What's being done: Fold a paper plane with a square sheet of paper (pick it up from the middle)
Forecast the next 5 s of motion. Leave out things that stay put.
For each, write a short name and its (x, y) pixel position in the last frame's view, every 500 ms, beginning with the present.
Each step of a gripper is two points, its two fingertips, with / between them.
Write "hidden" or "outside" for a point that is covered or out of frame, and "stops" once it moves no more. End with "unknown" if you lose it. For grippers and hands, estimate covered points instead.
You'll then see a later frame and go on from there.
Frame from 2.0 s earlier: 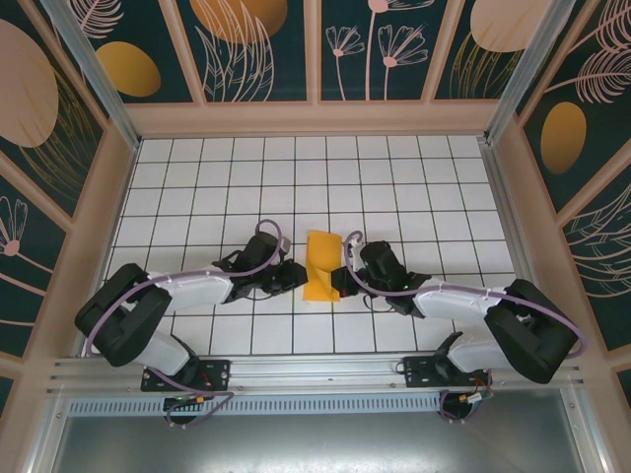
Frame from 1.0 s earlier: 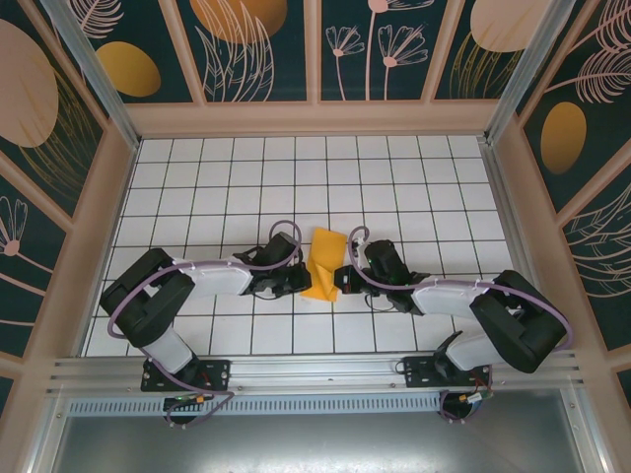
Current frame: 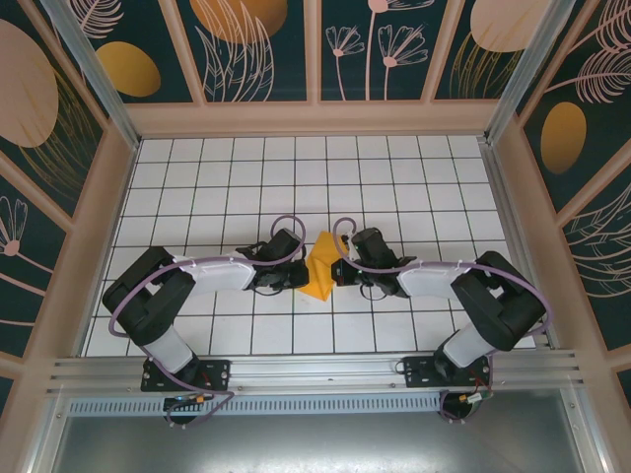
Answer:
robot's left gripper: (301, 278)/(304, 278) (301, 279)/(304, 278) (301, 278)/(304, 278) (301, 278)/(304, 278) (301, 278)/(304, 278) (301, 278)/(304, 278) (300, 273)/(304, 272) (313, 260)/(313, 260) (319, 262)/(319, 262) (321, 264)/(321, 264) (318, 269)/(318, 269)

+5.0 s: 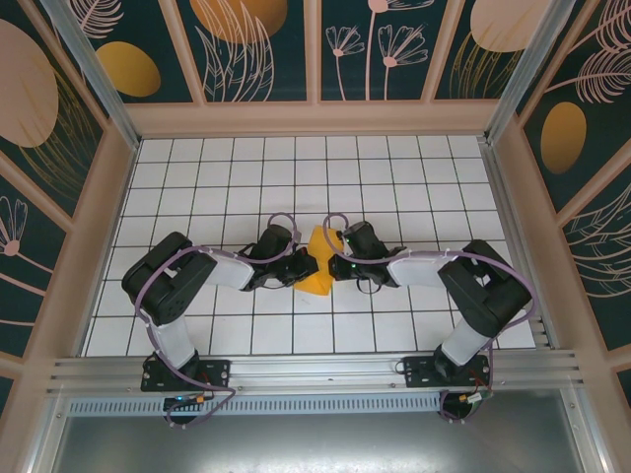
robot's right gripper: (332, 266)/(335, 266) (332, 255)/(334, 255) (320, 275)/(321, 275) (317, 278)/(317, 278) (321, 283)/(321, 283) (325, 286)/(326, 286) (317, 285)/(317, 285) (326, 295)/(326, 295) (321, 287)/(322, 287) (318, 284)/(318, 284) (318, 280)/(319, 280)

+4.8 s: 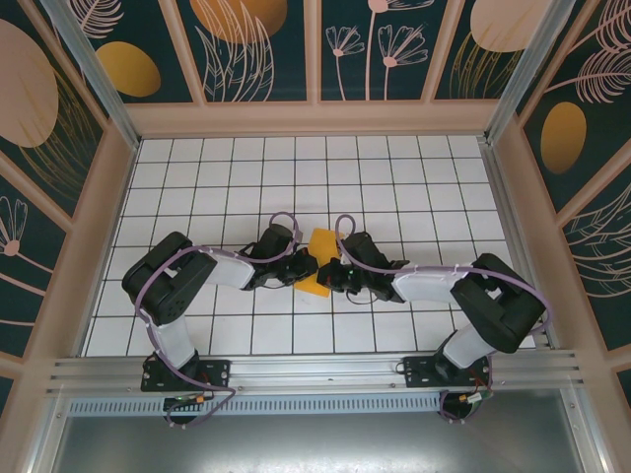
robot's left gripper: (318, 269)/(318, 269) (318, 269)/(318, 269) (317, 267)/(317, 267) (305, 253)/(306, 253) (302, 236)/(302, 236) (325, 238)/(326, 237) (327, 259)/(327, 259) (324, 259)/(326, 259) (317, 246)/(320, 245) (318, 246)/(320, 245) (320, 263)/(321, 262)
robot's right gripper: (317, 278)/(318, 278) (323, 285)/(324, 285) stops

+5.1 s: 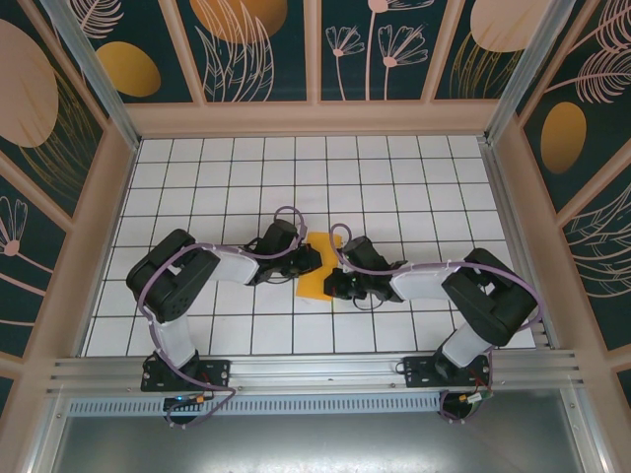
robot's left gripper: (319, 263)/(321, 262) (319, 263)/(321, 262) (319, 263)/(320, 262) (319, 263)/(320, 262) (316, 262)/(321, 260) (314, 269)/(317, 268) (313, 268)/(315, 267) (313, 267)/(314, 266) (305, 260)/(306, 260) (290, 247)/(293, 246) (314, 265)/(316, 264)

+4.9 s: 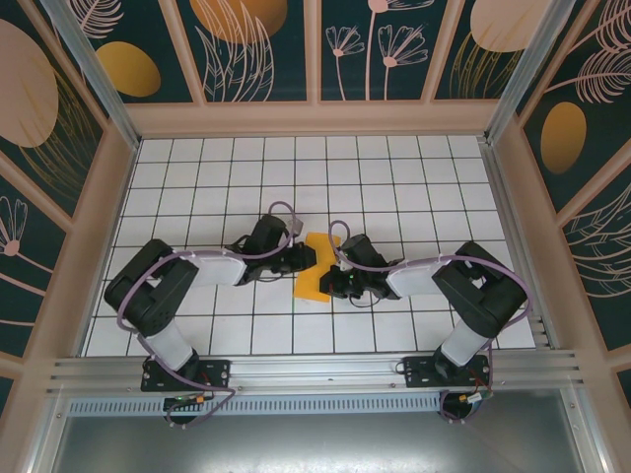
folded orange paper sheet: (317, 266) (317, 266) (317, 266) (317, 266) (316, 265) (314, 264) (326, 242) (354, 237) (355, 249) (333, 257) (326, 260)
robot's left gripper: (314, 259)/(316, 258) (313, 264)/(314, 263) (313, 264)/(315, 263) (311, 263)/(313, 263) (311, 263)/(313, 263) (309, 261)/(312, 260) (291, 237)/(296, 236) (250, 239)/(259, 236) (213, 244)/(223, 237) (220, 248)/(232, 242) (267, 245)/(278, 242)
robot's right gripper: (320, 289)/(320, 289) (321, 289)/(321, 289) (334, 292)/(338, 294) (332, 272)/(339, 277) (325, 270)/(331, 275) (322, 270)/(323, 270) (327, 254)/(327, 254) (357, 239)/(358, 239) (340, 262)/(342, 261) (298, 262)/(314, 262) (326, 274)/(328, 275)

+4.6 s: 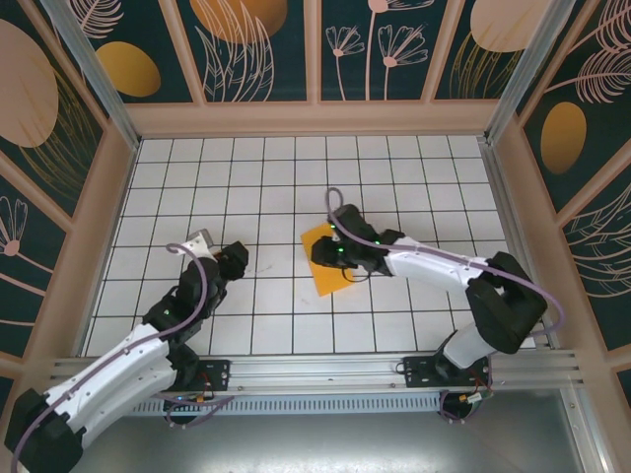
robot's left gripper: (228, 249)/(240, 243) (276, 245)/(287, 242) (308, 242)/(315, 240) (309, 243)/(316, 241) (306, 248)/(313, 246) (290, 255)/(301, 254) (281, 255)/(292, 255) (278, 256)/(290, 256) (279, 258)/(291, 258) (294, 267)/(309, 270) (315, 282)/(336, 297)
robot's right gripper: (314, 256)/(322, 257) (325, 278)/(328, 279) (315, 274)/(320, 277) (339, 255)/(349, 262) (327, 259)/(334, 264) (327, 259)/(327, 260) (331, 263)/(331, 263) (332, 266)/(333, 267) (327, 254)/(333, 259) (331, 256)/(335, 258) (328, 257)/(329, 259)

